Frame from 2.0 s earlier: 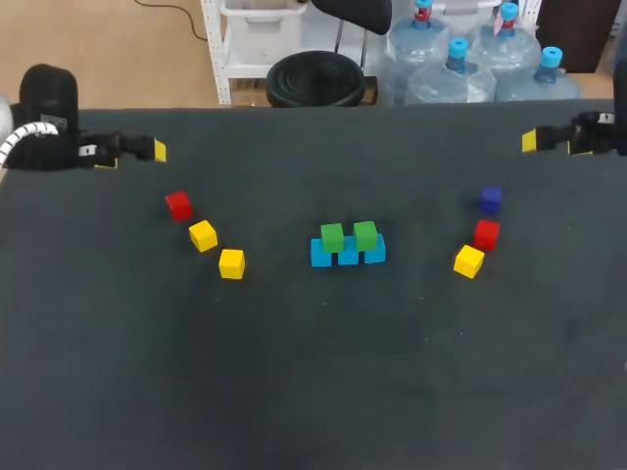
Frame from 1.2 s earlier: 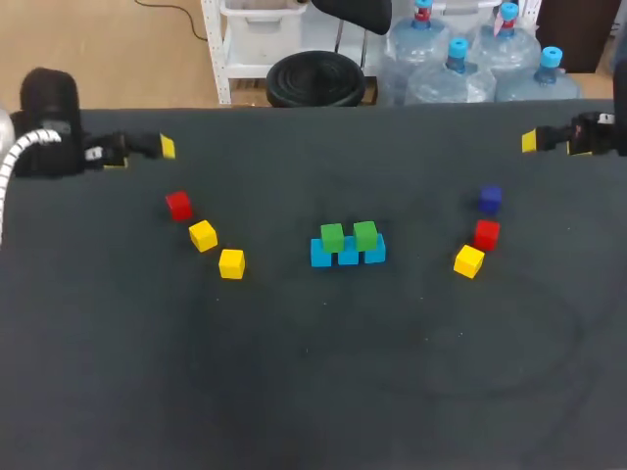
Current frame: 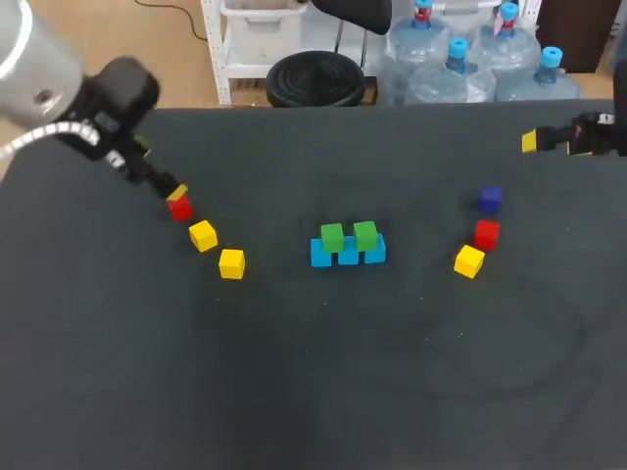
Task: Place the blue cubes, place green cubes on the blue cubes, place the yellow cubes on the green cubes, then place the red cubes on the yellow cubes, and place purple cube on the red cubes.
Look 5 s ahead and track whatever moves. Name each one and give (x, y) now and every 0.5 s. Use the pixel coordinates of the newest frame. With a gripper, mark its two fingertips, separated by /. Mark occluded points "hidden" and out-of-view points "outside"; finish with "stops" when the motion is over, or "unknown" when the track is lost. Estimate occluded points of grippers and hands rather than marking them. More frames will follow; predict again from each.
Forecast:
yellow cube: (231, 264) (231, 264) (231, 264) (231, 264) (231, 264) (231, 264) (232, 264) (234, 263) (261, 230) (295, 188) (321, 187)
left gripper: (178, 194)/(143, 151) (221, 220)/(212, 169) (219, 254)/(228, 208) (221, 271)/(231, 231) (226, 272)/(228, 239) (230, 288)/(231, 245) (224, 278)/(221, 233) (228, 269)/(226, 242) (257, 235)/(257, 212) (292, 195)/(293, 173) (320, 194)/(320, 172)

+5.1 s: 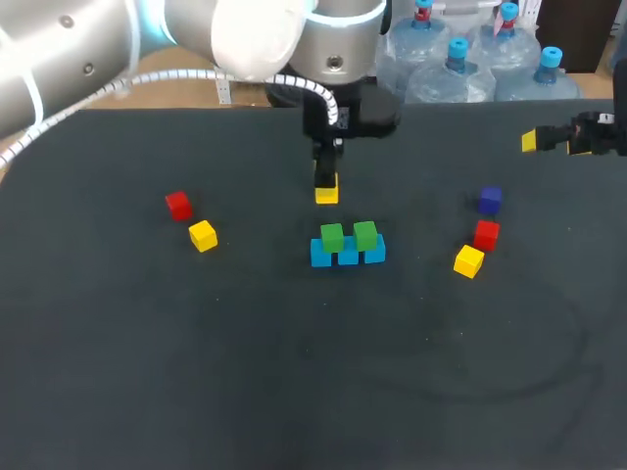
yellow cube: (326, 189) (348, 202) (348, 211) (349, 217) (349, 220) stops
left gripper: (325, 196)/(325, 173) (346, 209)/(347, 186) (348, 218)/(347, 196) (349, 223)/(347, 200) (349, 226)/(346, 204) stops

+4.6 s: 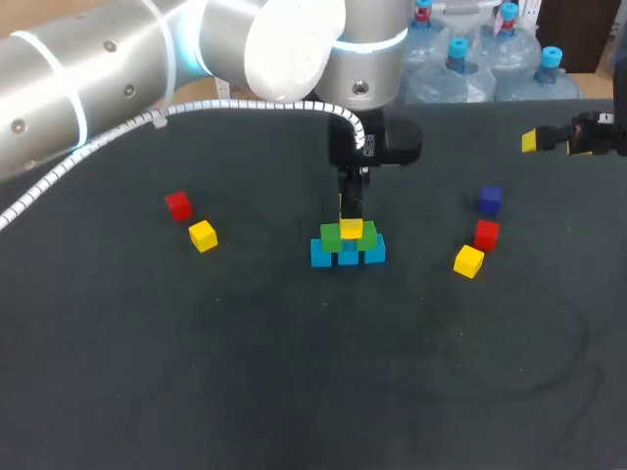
yellow cube: (203, 236) (203, 236) (203, 236) (203, 236) (203, 236) (203, 236) (203, 236) (203, 236) (203, 236) (204, 236) (235, 218)
left gripper: (352, 227)/(351, 205) (350, 227)/(349, 205) (338, 225)/(334, 196) (323, 222)/(316, 184) (294, 228)/(278, 186) (256, 245)/(224, 206) (230, 252)/(191, 216) (221, 254)/(184, 217) (219, 248)/(188, 217) (215, 238)/(197, 220) (240, 222)/(232, 203)

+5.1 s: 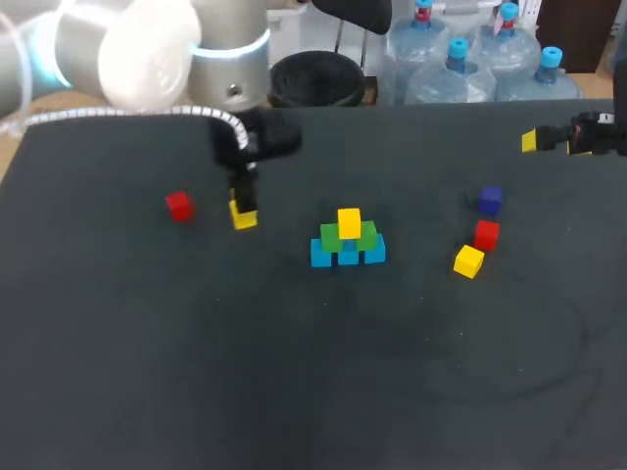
yellow cube: (243, 213) (283, 199) (301, 204) (314, 212) (319, 221) (322, 225) stops
left gripper: (247, 218)/(240, 199) (286, 206)/(284, 183) (304, 211)/(302, 189) (317, 218)/(315, 196) (322, 227)/(320, 204) (325, 231)/(323, 209) (325, 231)/(324, 209) stops

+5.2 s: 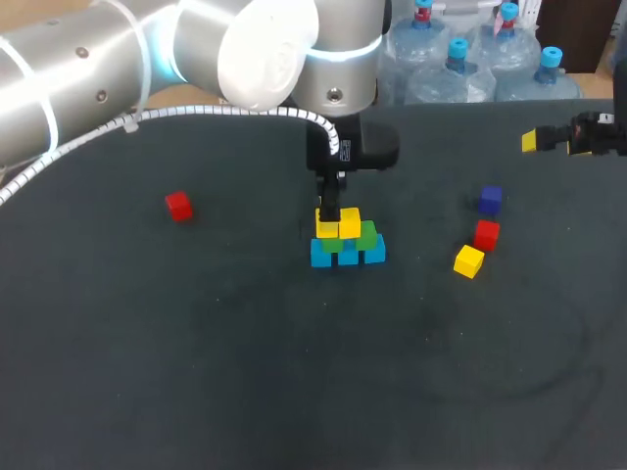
left gripper: (329, 228)/(328, 207) (329, 234)/(328, 202) (323, 238)/(320, 193) (294, 221)/(282, 176) (264, 200)/(239, 152) (212, 184)/(180, 145) (212, 180)/(179, 160) (215, 174)/(183, 153) (218, 168)/(186, 146) (224, 162)/(192, 145) (224, 154)/(189, 157)

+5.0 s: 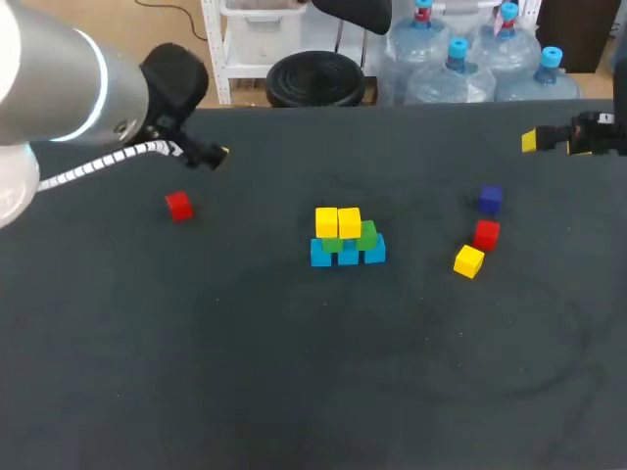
yellow cube: (468, 261) (468, 261) (468, 261) (468, 261) (468, 261) (468, 261) (466, 263) (463, 266) (460, 253) (456, 230) (454, 216)
right gripper: (527, 142)/(572, 148) (527, 138)/(572, 142) (518, 147)/(561, 141) (494, 185)/(533, 157) (479, 248)/(506, 213) (458, 264)/(492, 229) (461, 267)/(487, 239) (464, 269)/(482, 248) (466, 257)/(478, 237) (468, 235)/(474, 212) (468, 221)/(471, 197)

